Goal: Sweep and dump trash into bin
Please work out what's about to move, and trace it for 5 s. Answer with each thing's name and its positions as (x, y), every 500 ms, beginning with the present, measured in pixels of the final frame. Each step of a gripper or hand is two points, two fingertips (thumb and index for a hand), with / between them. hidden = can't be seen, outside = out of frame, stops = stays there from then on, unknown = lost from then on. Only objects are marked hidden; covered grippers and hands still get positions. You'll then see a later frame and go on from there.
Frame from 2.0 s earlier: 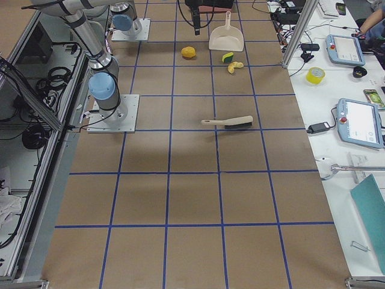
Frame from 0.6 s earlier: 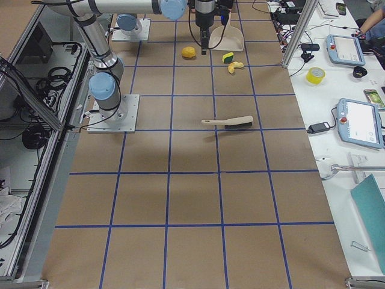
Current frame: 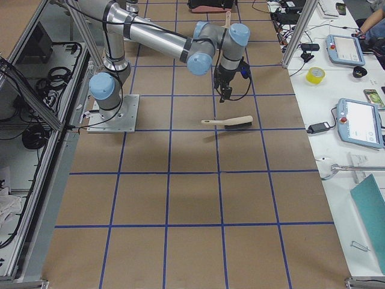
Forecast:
beige hand brush: (232, 123) (232, 123) (232, 123) (232, 123) (232, 122) (233, 109) (233, 95) (230, 77) (227, 65) (225, 53) (218, 38)
yellow-green sponge: hidden hidden (228, 58) (228, 58) (228, 58) hidden hidden hidden hidden (225, 45) (232, 33)
pale yellow croissant: hidden hidden (235, 66) (235, 66) (235, 66) (235, 66) (235, 66) (235, 63) (236, 58) (236, 53) (238, 43)
robot's left gripper: (235, 7)/(224, 11) (236, 15)/(225, 16) (236, 19)/(225, 19) (234, 21)/(224, 21) (230, 22)/(226, 22) stops
robot's right gripper: (216, 87)/(221, 100) (215, 112)/(221, 125) (209, 120)/(214, 133) (210, 123)/(213, 130) (212, 123)/(213, 127) (214, 116)/(215, 119) (213, 93)/(213, 96) (211, 72)/(211, 74) (209, 61)/(209, 64) (205, 49)/(205, 52) (202, 34)/(201, 37)

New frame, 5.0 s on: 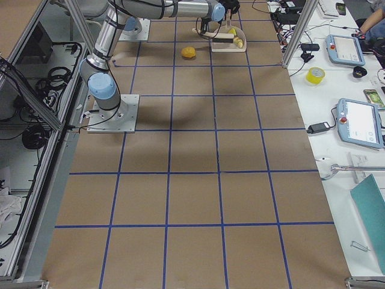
beige hand brush: (218, 37) (205, 43) (192, 49) (182, 54) (179, 55) (178, 54) (185, 48) (191, 44) (193, 42) (208, 60) (223, 80)
beige dustpan: (229, 38) (227, 37) (225, 36) (221, 35) (209, 35) (199, 36) (198, 36) (197, 36) (197, 36) (203, 26) (209, 15)
yellow-green sponge: (232, 32) (230, 31) (228, 31) (224, 30) (212, 30) (203, 30) (201, 30) (200, 30) (199, 31) (203, 22) (207, 12)
pale yellow croissant: (238, 42) (235, 41) (233, 40) (229, 39) (217, 39) (208, 39) (206, 40) (205, 39) (205, 38) (210, 28) (216, 17)
orange-yellow lump: (188, 52) (189, 52) (189, 52) (189, 51) (189, 51) (190, 50) (194, 44) (197, 39) (198, 38) (203, 29) (209, 18)
robot's left gripper: (230, 21)/(226, 21) (230, 20)/(226, 20) (228, 20)/(224, 20) (222, 17)/(217, 17) (208, 18)/(203, 18) (201, 18)/(197, 18) (199, 18)/(194, 18) (199, 18)/(194, 18) (199, 18)/(195, 18) (201, 20)/(196, 20) (203, 15)/(199, 16)
robot's right gripper: (201, 34)/(201, 36) (201, 32)/(200, 34) (180, 40)/(179, 42) (163, 46)/(161, 47) (159, 45)/(157, 46) (163, 46)/(162, 48) (172, 44)/(171, 46) (173, 40)/(173, 42) (176, 41)/(176, 44) (186, 45)/(186, 48) (207, 70)/(207, 73)

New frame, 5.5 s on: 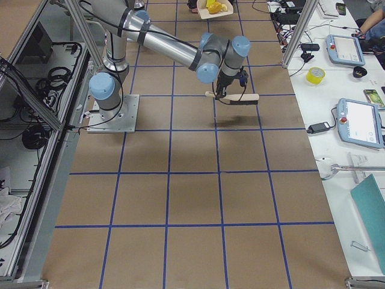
beige hand brush: (237, 99) (238, 110) (238, 122) stops
robot's right gripper: (216, 96)/(217, 100) (219, 116)/(219, 120) (217, 119)/(218, 123) (217, 120)/(217, 124) (217, 117)/(218, 125) (221, 113)/(223, 125) (223, 93)/(225, 105) (216, 58)/(215, 70) (209, 34)/(207, 46) (206, 35)/(205, 48) (206, 37)/(204, 49)

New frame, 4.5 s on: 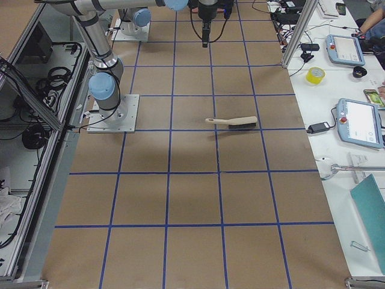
beige dustpan: hidden hidden hidden (235, 12) (234, 26) (233, 30) (232, 35) (231, 38) stops
robot's left gripper: outside outside outside outside (233, 14)/(228, 14) (232, 20)/(228, 20) (231, 22)/(227, 22) (230, 22)/(226, 22) (234, 16)/(222, 16) (232, 9)/(220, 11) (229, 5)/(218, 8)

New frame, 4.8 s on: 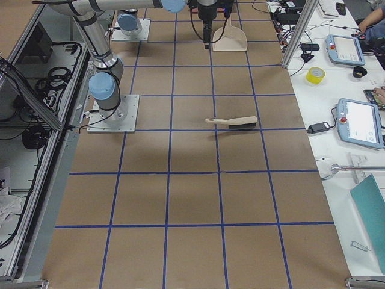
human hand on the left: (357, 33)/(354, 36) (354, 25)/(349, 25) (351, 17)/(344, 14) (349, 11)/(341, 6) (351, 11)/(345, 7) (353, 11)/(349, 9) (354, 14)/(351, 12) (354, 14)/(350, 12) (352, 13)/(349, 10) (351, 11)/(347, 8) (348, 9)/(342, 4)
robot's left gripper: (230, 7)/(219, 9) (228, 4)/(218, 7) (225, 0)/(218, 5) outside/(217, 3) outside/(214, 3) outside/(214, 0) outside outside stops

